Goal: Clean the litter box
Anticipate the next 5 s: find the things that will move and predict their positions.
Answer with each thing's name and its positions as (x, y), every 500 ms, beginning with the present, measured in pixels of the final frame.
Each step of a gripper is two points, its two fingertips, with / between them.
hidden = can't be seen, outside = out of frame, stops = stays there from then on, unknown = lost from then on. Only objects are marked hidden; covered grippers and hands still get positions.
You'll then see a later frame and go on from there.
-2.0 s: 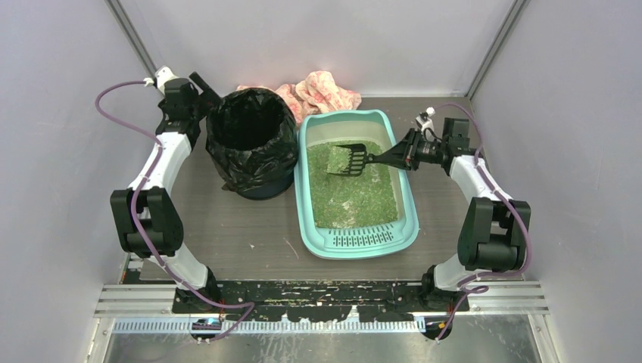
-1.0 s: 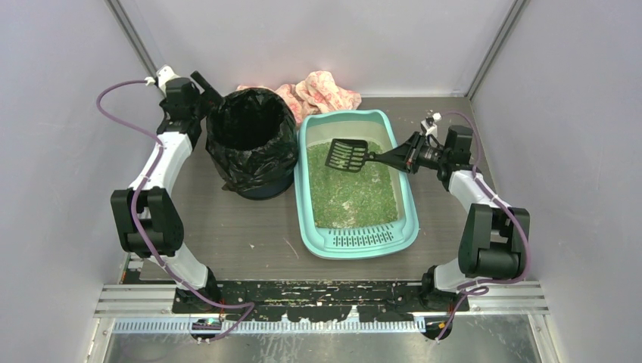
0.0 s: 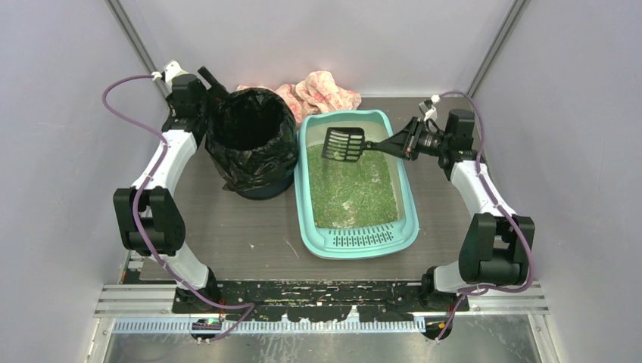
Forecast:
black slotted litter scoop: (353, 144) (320, 109) (294, 96) (278, 100) (281, 91) (270, 108) (306, 53) (348, 113) (379, 166) (380, 188) (380, 194)
robot's right gripper: (377, 146)/(378, 148) (351, 100)/(353, 101) (316, 86)/(317, 87) (296, 101)/(299, 99) (299, 98)/(302, 94) (285, 115)/(288, 110) (313, 74)/(317, 70) (372, 118)/(377, 116) (387, 164)/(392, 162) (384, 184)/(389, 183) (384, 189)/(389, 188)

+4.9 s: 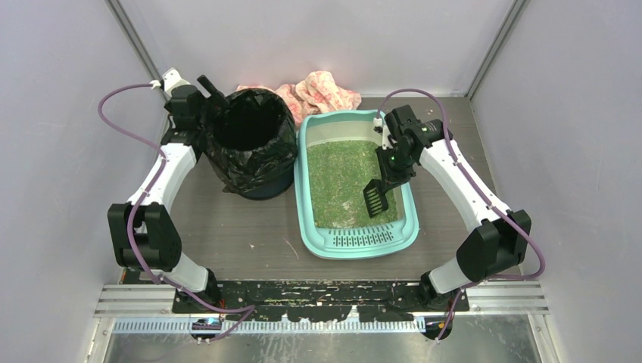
black slotted litter scoop: (379, 195) (383, 192) (384, 185) (385, 188) (377, 190) (364, 189) (351, 189) (340, 192) (338, 188) (345, 179) (350, 167)
robot's right gripper: (384, 189)/(388, 188) (389, 186)/(394, 185) (389, 179)/(394, 178) (390, 181)/(395, 180) (385, 183)/(390, 183) (369, 177)/(373, 177) (358, 182)/(362, 182) (346, 186)/(350, 186) (349, 180)/(352, 181) (366, 169)/(369, 171) (377, 166)/(379, 168)

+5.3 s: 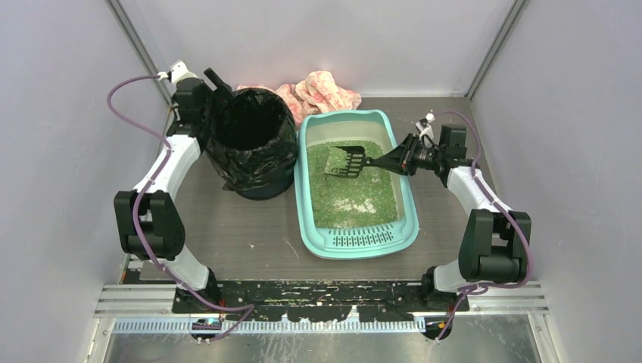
black slotted litter scoop: (352, 161) (361, 155) (355, 152) (360, 130) (323, 109) (285, 87) (281, 100) (288, 93) (308, 93) (355, 121) (356, 178)
robot's right gripper: (377, 161)/(378, 164) (386, 157)/(387, 159) (383, 156)/(384, 158) (387, 133)/(388, 135) (351, 97)/(352, 99) (311, 84)/(312, 85) (298, 101)/(302, 99) (304, 92)/(308, 89) (325, 88)/(329, 87) (369, 126)/(373, 126) (368, 174)/(372, 175)

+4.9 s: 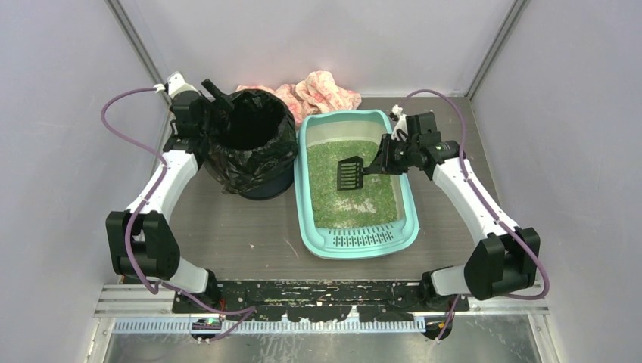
black slotted litter scoop: (357, 172) (352, 189) (344, 190) (336, 190) (340, 186) (345, 178) (349, 172) (357, 188) (352, 196) (344, 194) (336, 192)
robot's right gripper: (369, 170)/(373, 171) (364, 187)/(367, 187) (355, 186)/(358, 187) (347, 183)/(349, 185) (353, 180)/(355, 182) (362, 175)/(365, 176) (365, 165)/(368, 166) (374, 182)/(377, 183) (363, 190)/(366, 190) (353, 185)/(356, 186) (344, 185)/(347, 186)

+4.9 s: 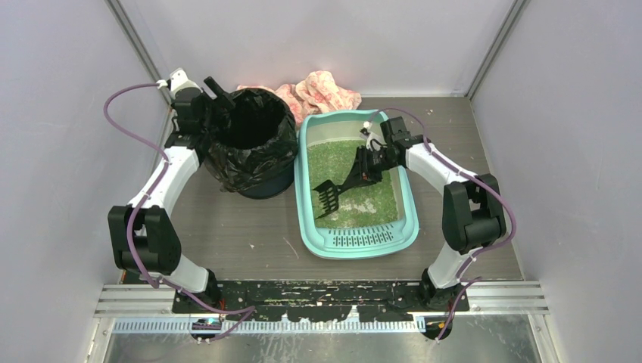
black slotted litter scoop: (335, 194) (340, 185) (346, 175) (353, 164) (357, 157) (359, 150) (350, 141) (319, 119) (288, 98) (275, 101) (284, 83)
green litter clumps: hidden hidden (328, 180) (335, 166) (340, 158) (343, 151) (333, 143) (302, 125) (271, 107) (262, 115) hidden
robot's right gripper: (344, 186)/(347, 187) (356, 176)/(359, 178) (362, 170)/(365, 172) (378, 156)/(380, 158) (386, 153)/(387, 155) (386, 152)/(387, 155) (381, 140)/(382, 142) (359, 101)/(360, 102) (311, 87)/(313, 88) (294, 101)/(297, 100) (300, 93)/(304, 89)

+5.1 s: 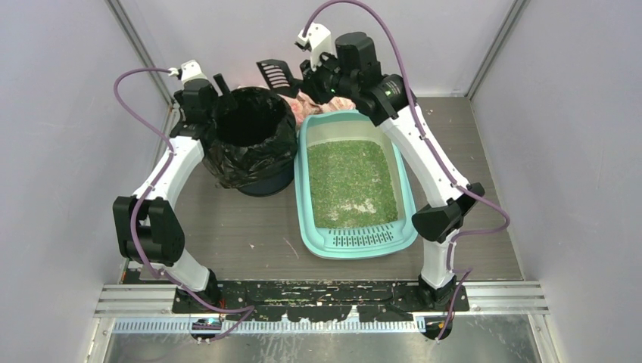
black slotted litter scoop: (286, 80) (337, 64) (350, 132) (353, 160) (355, 160) (356, 159) (356, 159) (356, 159) (359, 160) (370, 160) (370, 160)
bin with black bag: (252, 140) (252, 140) (252, 140) (252, 140) (252, 140) (252, 140) (251, 140) (251, 140) (256, 138) (269, 137) (268, 141)
robot's left gripper: (202, 106)/(228, 96) (204, 109)/(229, 97) (207, 111)/(232, 98) (204, 117)/(231, 103) (174, 119)/(205, 105) (156, 133)/(188, 121) (133, 137)/(161, 118) (178, 185)/(204, 174) (197, 169)/(223, 161) (208, 160)/(236, 160) (213, 181)/(240, 180)
robot's right gripper: (301, 89)/(305, 86) (335, 77)/(339, 75) (362, 130)/(368, 130) (380, 120)/(409, 124) (437, 149)/(461, 167) (427, 178)/(449, 194) (429, 174)/(452, 190) (432, 167)/(454, 183) stops

